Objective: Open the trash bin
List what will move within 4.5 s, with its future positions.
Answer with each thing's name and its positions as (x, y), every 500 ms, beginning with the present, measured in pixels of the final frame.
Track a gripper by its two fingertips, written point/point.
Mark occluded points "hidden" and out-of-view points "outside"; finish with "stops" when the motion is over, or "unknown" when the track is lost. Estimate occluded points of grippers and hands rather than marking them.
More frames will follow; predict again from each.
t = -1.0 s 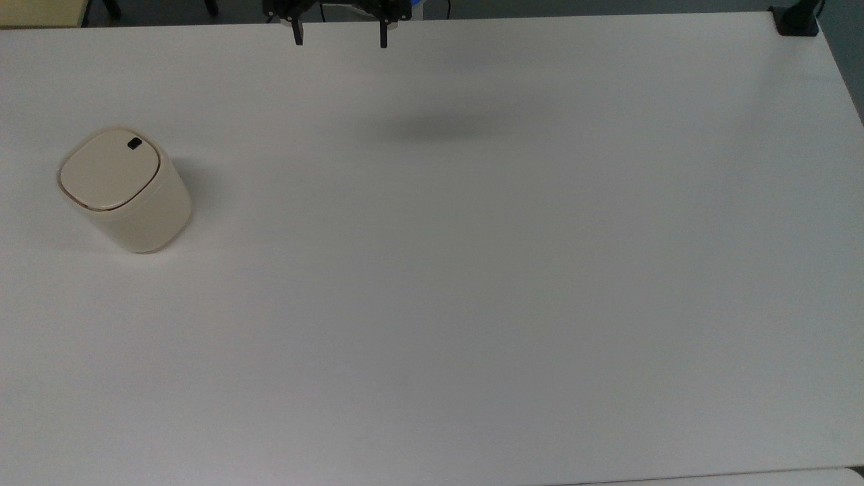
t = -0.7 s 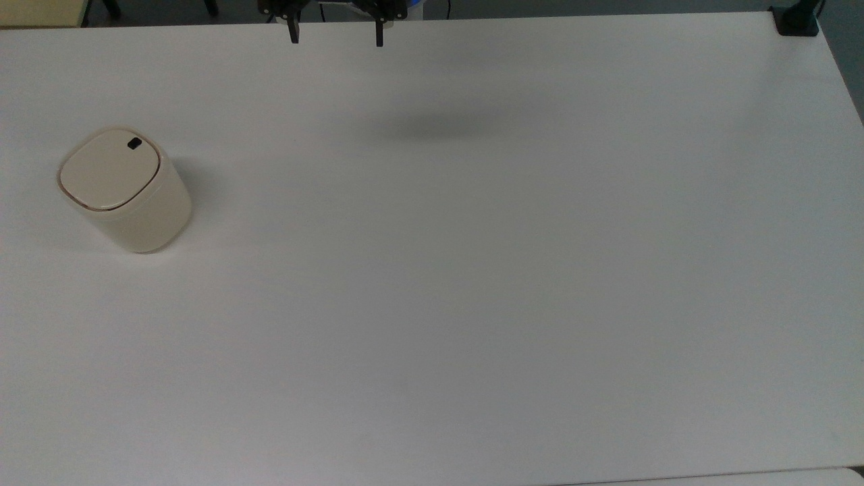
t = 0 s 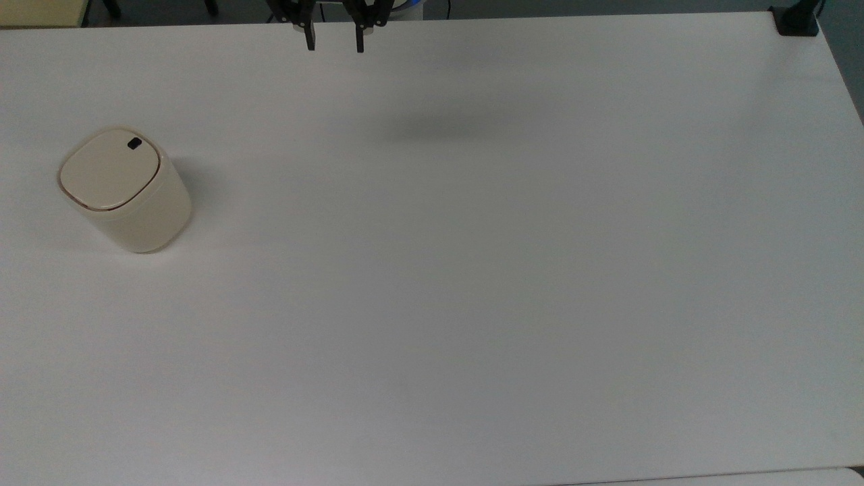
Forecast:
black robot gripper: (312, 50)/(360, 51) (309, 52)/(316, 53) (173, 58)/(180, 60) (119, 116)/(124, 118) (122, 149)/(127, 151) (124, 154)/(129, 156) (119, 154)/(125, 157) (138, 112)/(145, 114) (248, 53)/(256, 54) (305, 42)/(321, 43)

